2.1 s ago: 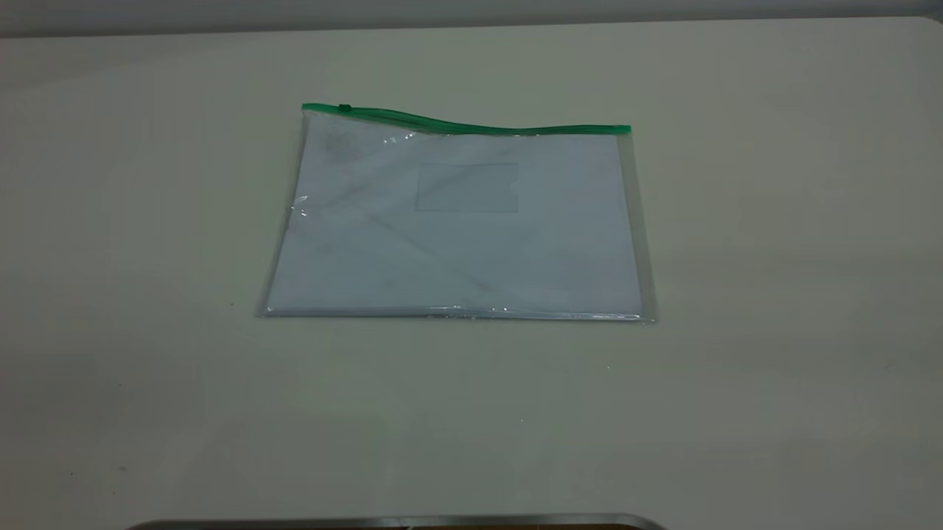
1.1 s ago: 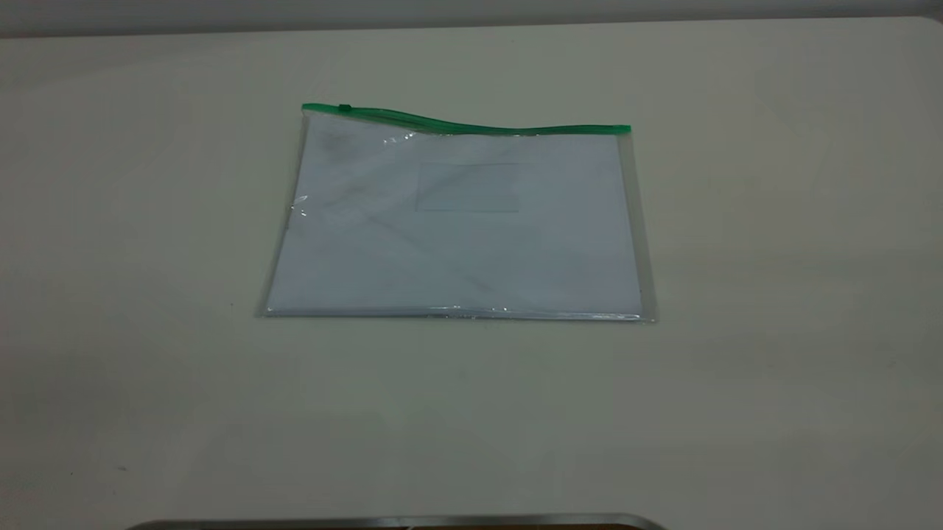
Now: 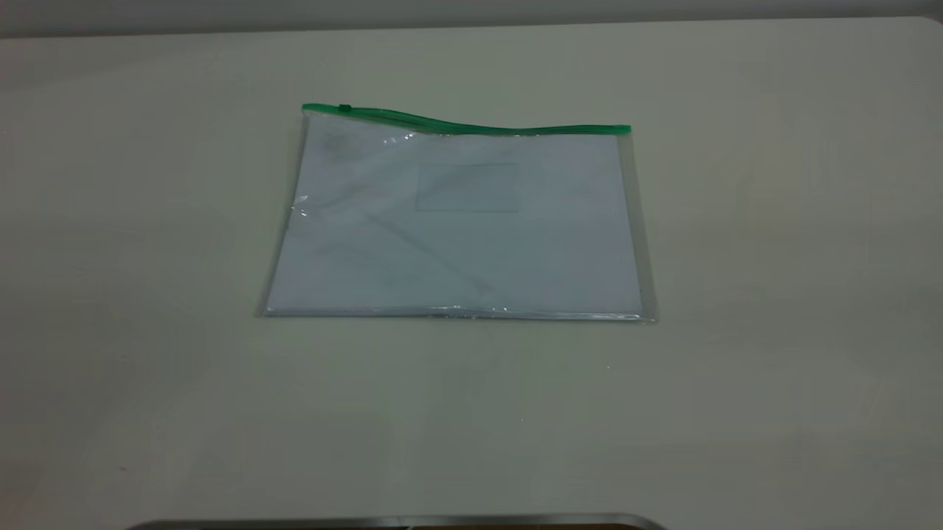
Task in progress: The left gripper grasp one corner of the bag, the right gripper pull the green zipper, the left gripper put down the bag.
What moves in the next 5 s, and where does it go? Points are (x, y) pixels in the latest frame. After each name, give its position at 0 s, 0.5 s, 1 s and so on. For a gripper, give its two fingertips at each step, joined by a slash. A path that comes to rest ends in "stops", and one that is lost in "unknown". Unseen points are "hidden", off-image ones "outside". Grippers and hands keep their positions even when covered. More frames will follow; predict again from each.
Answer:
clear document bag with green zipper: (461, 219) (461, 219) (461, 219) (461, 219) (461, 219) (461, 218) (465, 229) (472, 246) (478, 264) stops
robot's left gripper: outside outside (39, 52)/(96, 43) (172, 84)/(216, 79) (280, 128)/(312, 119) (323, 154)/(353, 145) (343, 112)/(346, 112) (384, 138)/(385, 139) (398, 147)/(398, 149) (404, 137)/(405, 140) (407, 133)/(408, 136)
robot's right gripper: outside outside (718, 30)/(779, 28) outside/(608, 10) (554, 5)/(598, 22) (554, 5)/(598, 22) (542, 1)/(584, 20) outside/(515, 14) (410, 52)/(437, 60) (405, 69)/(433, 71) (419, 90)/(447, 91)

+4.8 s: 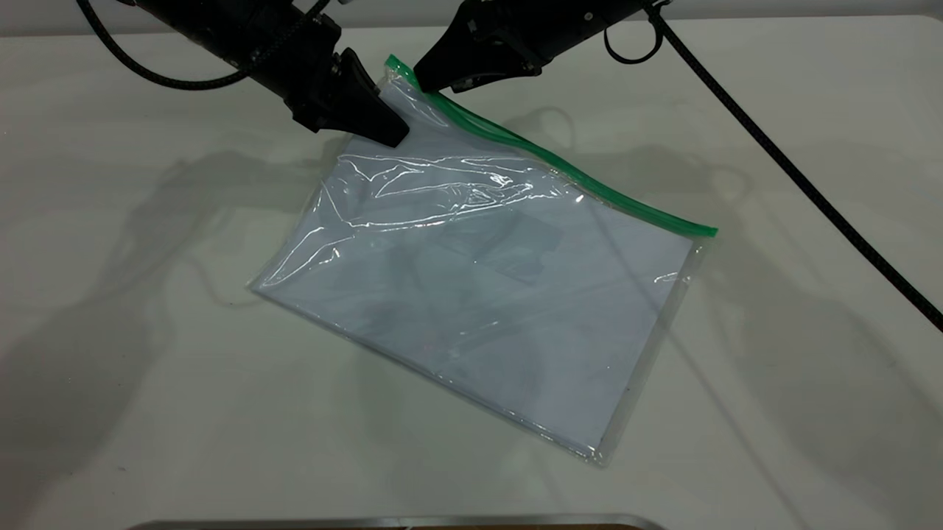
clear document bag with green zipper: (483, 264) (483, 264) (483, 263) (482, 259) (477, 246) (443, 219) (423, 190) (416, 175) (413, 162) stops
robot's left gripper: (407, 133)/(408, 136) (407, 132)/(407, 135) (407, 131)/(408, 134) (408, 131)/(409, 133) (399, 108)/(400, 110) (375, 76)/(375, 78) (356, 53)/(357, 55) (355, 39)/(356, 41) (344, 35)/(345, 36) (345, 32)/(346, 33) (346, 49)/(347, 50)
robot's right gripper: (417, 80)/(446, 80) (421, 96)/(445, 97) (424, 89)/(428, 90) (423, 91)/(425, 92) (437, 82)/(439, 82) (453, 86)/(455, 86) (490, 102)/(491, 101) (538, 99)/(540, 98) (577, 124)/(580, 123) (630, 133)/(632, 132) (612, 88)/(624, 90)

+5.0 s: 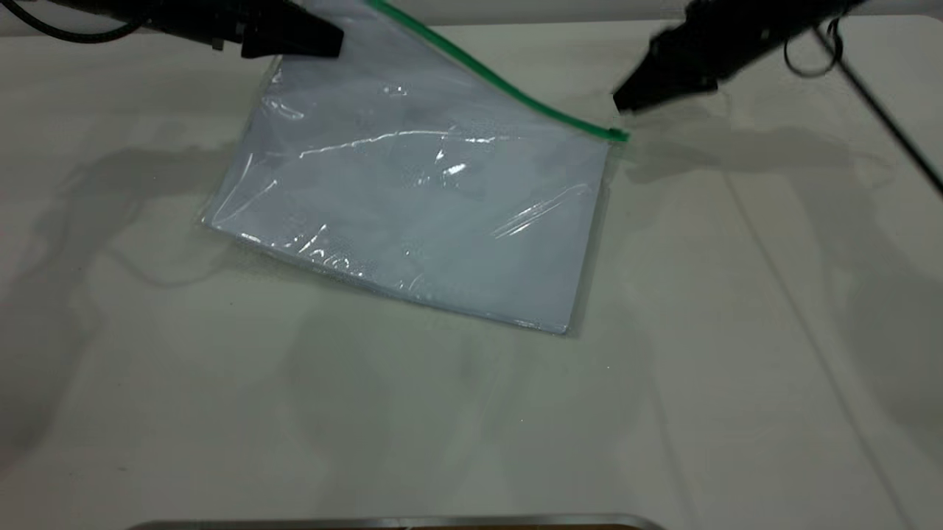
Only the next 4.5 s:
clear document bag with green zipper: (417, 166) (459, 219) (468, 238) stops
robot's left gripper: (346, 49)/(347, 50) (359, 80)/(373, 79) outside outside stops
robot's right gripper: (612, 88)/(624, 90) outside outside stops

